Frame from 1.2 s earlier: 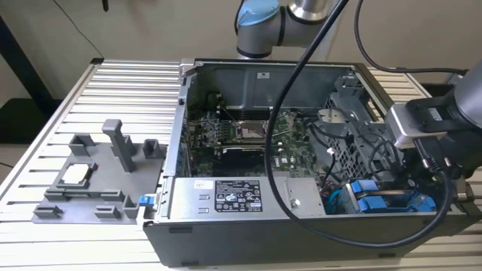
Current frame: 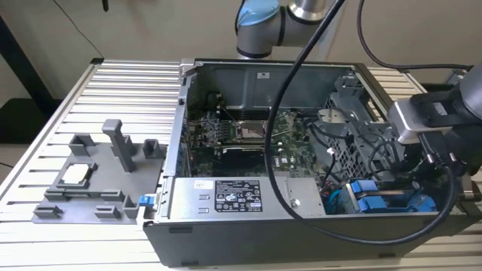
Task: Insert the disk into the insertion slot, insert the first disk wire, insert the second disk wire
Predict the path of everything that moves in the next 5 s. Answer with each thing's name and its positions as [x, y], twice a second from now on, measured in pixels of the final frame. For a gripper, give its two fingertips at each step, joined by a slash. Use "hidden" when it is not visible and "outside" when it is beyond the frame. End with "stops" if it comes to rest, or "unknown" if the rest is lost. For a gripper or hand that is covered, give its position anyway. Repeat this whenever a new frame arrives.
gripper: [402, 168]/[408, 182] [410, 159]/[417, 174] [414, 154]/[420, 169] [412, 153]/[419, 167] [403, 148]/[410, 162] [393, 143]/[399, 156] [383, 136]/[389, 149] [375, 129]/[380, 141] [369, 130]/[375, 141] [363, 130]/[368, 141] [358, 131]/[364, 142]

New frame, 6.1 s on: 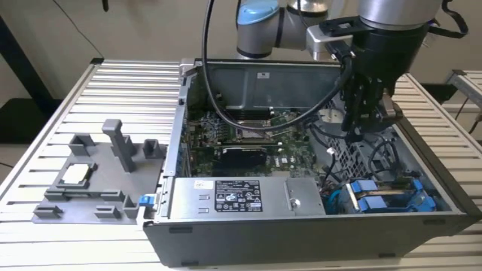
gripper: [348, 129]/[354, 139] [346, 130]/[351, 139] [344, 131]/[351, 141] [342, 133]/[348, 143] [344, 136]/[350, 145] [344, 135]/[350, 145] [344, 135]/[350, 144] [345, 137]/[349, 143] stops

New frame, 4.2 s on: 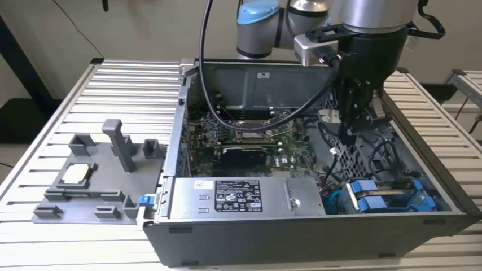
black disk cable with connector: [330, 136] [333, 136] [335, 137] [338, 137] [342, 139] [348, 142] [353, 144] [359, 147] [364, 150] stops
gripper: [346, 139]/[348, 141] [346, 139]/[348, 141] [349, 141]/[351, 143] [355, 145]/[357, 147] [361, 149]/[363, 151] [368, 153]/[370, 155] [374, 158]/[376, 161] [380, 164]/[383, 167] [386, 170]/[389, 173] [392, 178]/[395, 181] [393, 179]/[395, 182]

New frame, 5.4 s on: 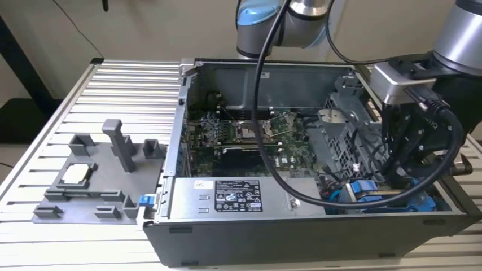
gripper: [389, 173]/[392, 177] [384, 165]/[386, 168] [383, 162]/[385, 165] [385, 162]/[387, 166] [389, 166]/[391, 169] [390, 170]/[392, 174] stops

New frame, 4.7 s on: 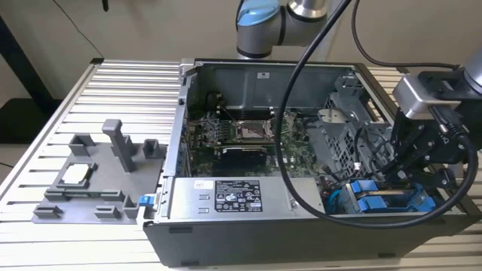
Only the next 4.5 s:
gripper: [389, 172]/[391, 176] [389, 173]/[391, 177] [389, 174]/[390, 178] [389, 175]/[390, 179] [388, 176]/[390, 179] [388, 177]/[389, 181] [387, 176]/[390, 181] [391, 169]/[395, 177] [395, 164]/[399, 173] [398, 161]/[402, 169]

